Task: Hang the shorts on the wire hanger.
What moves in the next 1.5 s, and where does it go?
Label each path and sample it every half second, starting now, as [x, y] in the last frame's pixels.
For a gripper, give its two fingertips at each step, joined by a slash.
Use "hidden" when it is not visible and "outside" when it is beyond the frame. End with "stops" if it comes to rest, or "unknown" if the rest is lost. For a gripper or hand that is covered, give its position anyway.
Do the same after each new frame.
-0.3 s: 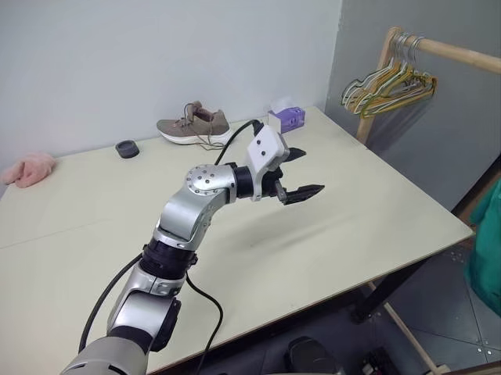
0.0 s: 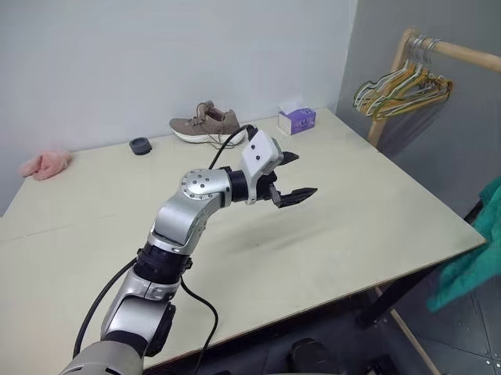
teal shorts: [477, 256] [469, 261] [476, 272] [477, 302]
left gripper: [299, 157]/[318, 189] [292, 156]/[312, 187] [201, 175]/[238, 186] [128, 197]/[179, 195]
right gripper: outside [499, 179]/[471, 205] [395, 167]/[369, 190] [313, 162]/[288, 180]

